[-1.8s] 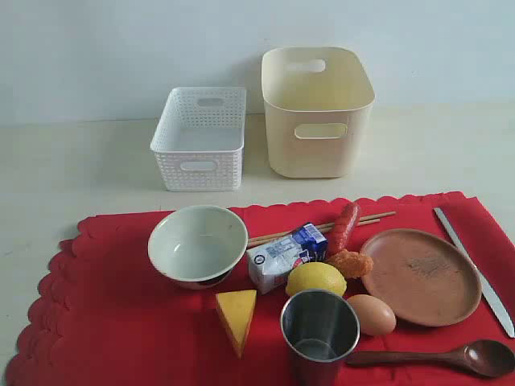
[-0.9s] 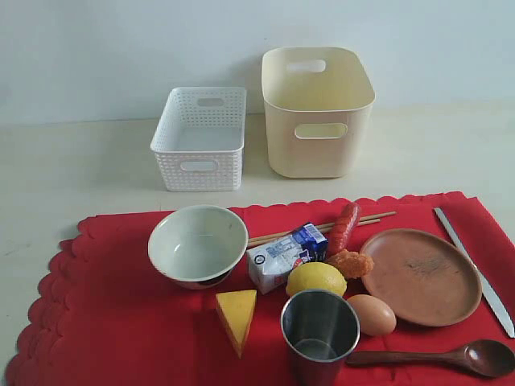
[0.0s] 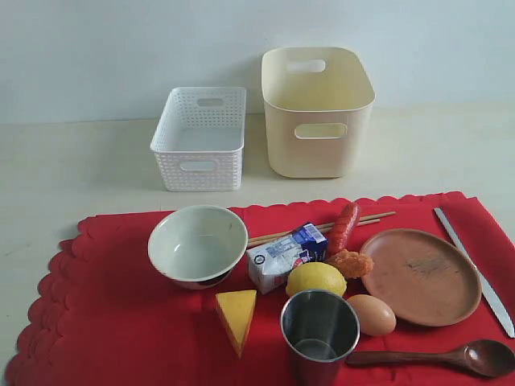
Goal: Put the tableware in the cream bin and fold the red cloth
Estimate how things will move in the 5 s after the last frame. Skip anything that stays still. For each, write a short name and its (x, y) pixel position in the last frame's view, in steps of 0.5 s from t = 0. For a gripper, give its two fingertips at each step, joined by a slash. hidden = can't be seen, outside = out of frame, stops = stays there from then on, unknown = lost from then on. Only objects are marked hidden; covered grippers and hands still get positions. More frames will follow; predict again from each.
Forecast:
robot's right gripper: outside outside outside (484, 160)/(484, 159) (386, 205)/(405, 189) (350, 223)/(366, 200) (304, 193)/(318, 167) (286, 212)/(292, 179) (307, 248)/(304, 203) (297, 262)/(286, 214) (294, 276)/(280, 228)

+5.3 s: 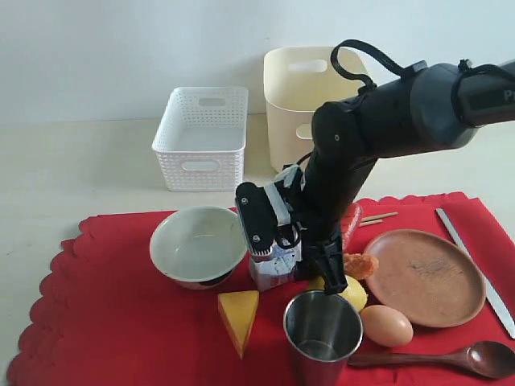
blue and white milk carton: (286, 257) (283, 244) (267, 162) (198, 101) (183, 91) (186, 114) (189, 138) (192, 152) stops
robot's right gripper: (301, 282)/(287, 239) (293, 262)/(285, 226) (277, 186)/(282, 147) (200, 120)/(217, 90) (168, 100)/(199, 93) (182, 108)/(212, 108) (185, 130)/(215, 126) (166, 97)/(206, 90) (232, 104)/(268, 83) (314, 157)/(345, 122) (349, 186)/(384, 158)

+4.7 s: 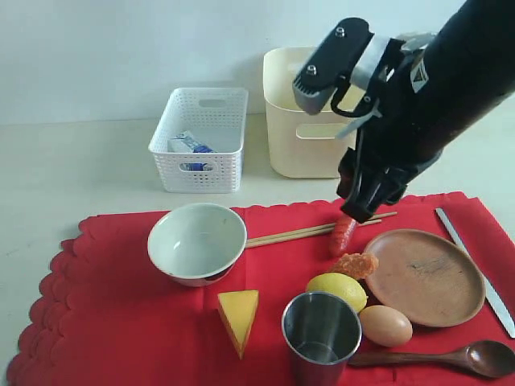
red sausage: (346, 229) (346, 229) (346, 229) (346, 217) (325, 161) (284, 124) (239, 117) (204, 112) (211, 116) (216, 127) (214, 131)
robot's right gripper: (340, 193)/(365, 154) (343, 198)/(382, 182) (327, 232)/(365, 227) (330, 229)/(355, 227) (311, 160)/(336, 157) (255, 112)/(278, 107) (188, 114)/(209, 112) (193, 118)/(213, 114) (203, 120)/(223, 116) (197, 128)/(229, 117) (181, 107)/(222, 93)

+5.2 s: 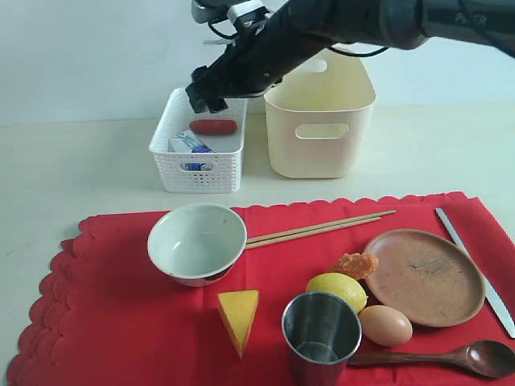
fried chicken piece: (355, 266) (355, 266) (355, 266) (355, 266) (355, 266) (355, 266) (355, 266) (344, 265) (333, 197) (282, 155) (226, 139)
robot's right gripper: (196, 107)/(238, 90) (259, 139)/(304, 115) (334, 196)/(380, 160) (353, 255)/(393, 219) (370, 269)/(394, 233) (377, 274)/(373, 228) (369, 285)/(355, 241) (360, 275)/(352, 249) (347, 214)/(346, 186) (289, 172)/(302, 149) (210, 155)/(230, 147)

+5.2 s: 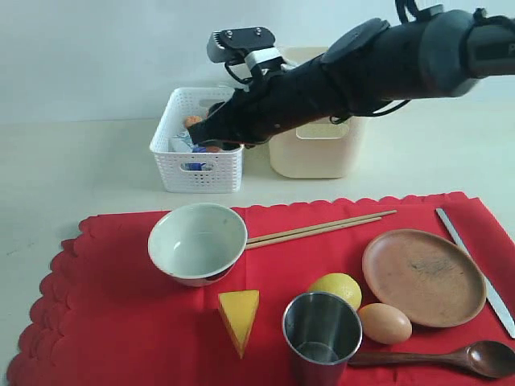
fried chicken piece: (204, 133) (212, 124) (222, 147) (226, 158) stops
robot's right gripper: (198, 143)/(218, 137) (215, 135)/(232, 127) (201, 140)/(232, 124) (195, 112)/(230, 99) (277, 116)/(278, 116) (361, 152)/(361, 151) (464, 192)/(464, 192) (495, 168)/(495, 168) (494, 164)/(494, 163) (474, 213)/(474, 213) (433, 280)/(455, 252)

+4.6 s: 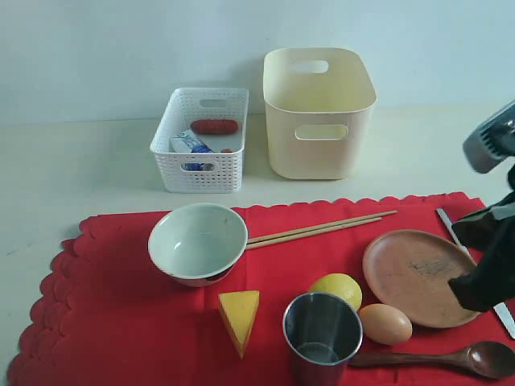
brown egg: (384, 324) (384, 324) (384, 324) hidden hidden hidden hidden (275, 127) (212, 115) (207, 131) (209, 135)
yellow lemon: (335, 294) (335, 294) (335, 294) (332, 292) (327, 289) (323, 285) stops
robot's right gripper: (462, 230)/(463, 230) (429, 295)/(452, 262) (385, 335)/(404, 303) (375, 345)/(394, 313) (369, 342)/(388, 311) (369, 313)/(390, 283) (350, 231)/(377, 206) (268, 125)/(298, 108) (199, 120)/(223, 108) (202, 147)/(223, 132) (202, 141)/(226, 124)

